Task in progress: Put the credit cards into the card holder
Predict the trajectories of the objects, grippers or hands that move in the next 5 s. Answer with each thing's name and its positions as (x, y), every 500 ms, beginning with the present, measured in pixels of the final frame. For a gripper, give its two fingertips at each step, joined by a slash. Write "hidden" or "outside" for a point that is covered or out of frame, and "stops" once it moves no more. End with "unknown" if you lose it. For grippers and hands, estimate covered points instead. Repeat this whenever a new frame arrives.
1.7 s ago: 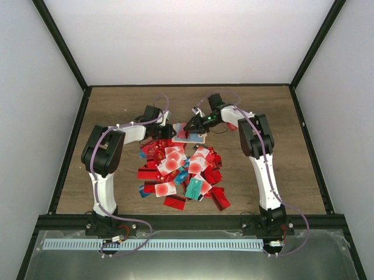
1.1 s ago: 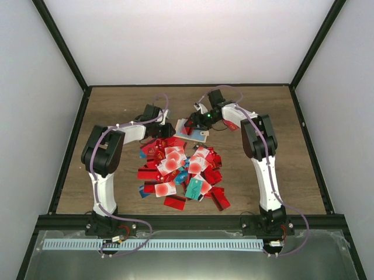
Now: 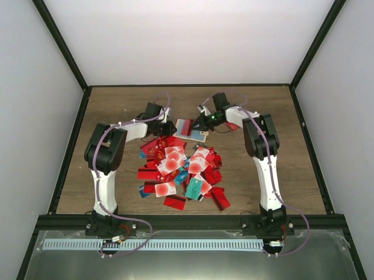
robot's left gripper: (173, 130)/(176, 130) (174, 130)/(176, 130) (174, 130)/(176, 130) (172, 130)/(176, 130) (168, 130)/(172, 130) (176, 160)/(182, 161) (174, 192)/(180, 193) (181, 194)/(187, 195) (185, 195)/(190, 195) stops
robot's right gripper: (190, 129)/(190, 129) (188, 129)/(188, 129) (186, 129)/(187, 130) (185, 125)/(190, 127) (191, 129)/(197, 131) (200, 165)/(207, 166) (200, 181)/(205, 182) (200, 184)/(203, 185) stops

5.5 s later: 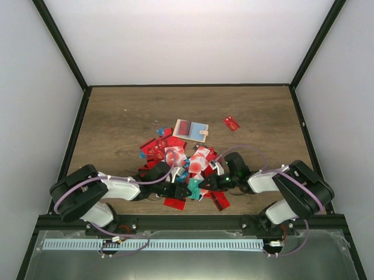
teal card: (195, 188) (195, 188) (195, 187) (196, 187) (194, 168) (183, 146) (187, 145) (195, 148) (199, 149) stops
robot's left gripper: (187, 194)/(192, 194) (190, 194)/(191, 194) (191, 193)/(192, 193) (194, 191)/(194, 191) (193, 174)/(193, 174) (181, 150)/(181, 150) (178, 144)/(178, 144) (181, 126)/(181, 126) (187, 133)/(192, 133) (191, 147)/(193, 147) (192, 151)/(193, 151)
robot's right gripper: (199, 186)/(201, 187) (199, 186)/(201, 187) (199, 186)/(201, 187) (199, 186)/(201, 187) (200, 177)/(203, 178) (203, 152)/(207, 153) (205, 147)/(208, 148) (206, 137)/(209, 138) (204, 139)/(210, 142) (203, 144)/(209, 146) (202, 146)/(205, 148)

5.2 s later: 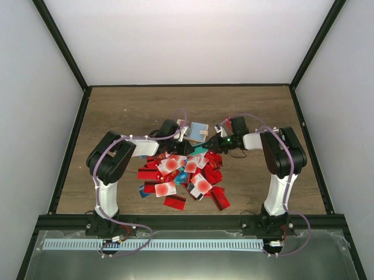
teal card: (198, 149) (198, 148) (188, 147) (181, 152) (175, 163) (173, 162) (175, 154) (177, 146) (185, 132) (191, 123) (191, 124)
robot's left gripper: (192, 150)/(194, 151) (188, 144)/(193, 145) (177, 135)/(186, 138) (166, 144)/(174, 149) (170, 157)/(174, 160) (173, 164)/(175, 166) (174, 165)/(174, 165) (176, 149)/(176, 149) (183, 126)/(183, 126) (190, 120)/(190, 120) (188, 123)/(188, 123)
robot's right gripper: (203, 147)/(204, 147) (203, 146)/(203, 146) (197, 141)/(197, 141) (187, 149)/(187, 149) (178, 162)/(178, 162) (179, 162)/(179, 162) (179, 163)/(179, 163) (197, 136)/(199, 131) (202, 128)/(211, 129) stops

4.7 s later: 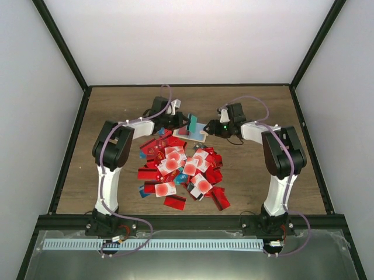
teal card: (192, 123) (191, 125) (192, 126) (192, 128) (192, 129) (193, 130) (194, 131) (195, 131) (196, 132) (195, 132) (193, 134)
robot's left gripper: (189, 121)/(189, 121) (188, 123)/(188, 123) (190, 124)/(190, 124) (190, 126)/(190, 126) (189, 127)/(189, 127) (189, 129)/(189, 129) (191, 129)/(191, 129) (192, 129)/(192, 129) (193, 131)/(193, 130) (192, 131)/(196, 128) (188, 133)/(195, 129)
robot's right gripper: (204, 129)/(212, 131) (204, 130)/(209, 132) (202, 129)/(207, 131) (202, 129)/(207, 130) stops

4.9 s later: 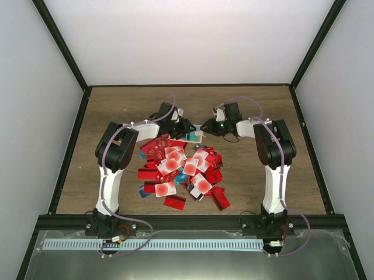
robot's left gripper: (188, 133)/(195, 129) (188, 132)/(197, 127) (187, 131)/(201, 127) (179, 132)/(196, 128) (174, 130)/(179, 129) (178, 131)/(180, 131) (180, 133)/(182, 133) stops
robot's right gripper: (201, 128)/(204, 129) (201, 123)/(205, 125) (202, 120)/(206, 121) (202, 119)/(206, 119) (188, 129)/(192, 130) (183, 133)/(186, 134) (188, 134)/(192, 135) (188, 132)/(192, 133) (181, 133)/(186, 133) (185, 134)/(190, 135) (190, 132)/(196, 133)

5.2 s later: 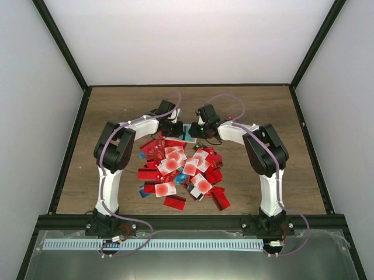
teal card: (188, 133) (188, 133) (188, 133) (189, 133) (189, 133) (188, 131) (185, 129) (180, 130) stops
robot's left gripper: (182, 133)/(182, 133) (182, 133)/(182, 133) (182, 133)/(183, 133) (183, 133)/(183, 133) (183, 133)/(183, 133) (183, 133)/(183, 133) (182, 132)/(182, 132) (167, 128)/(167, 128) (162, 128)/(162, 128) (166, 130)/(167, 129) (173, 161)/(176, 162)
robot's right gripper: (190, 131)/(195, 132) (189, 134)/(194, 135) (190, 136)/(195, 137) (189, 136)/(194, 137) (188, 134)/(193, 136) (187, 134)/(192, 135) (181, 129)/(186, 130) (175, 128)/(180, 129) (172, 130)/(176, 131) (182, 129)/(187, 129) (195, 158)/(202, 159)

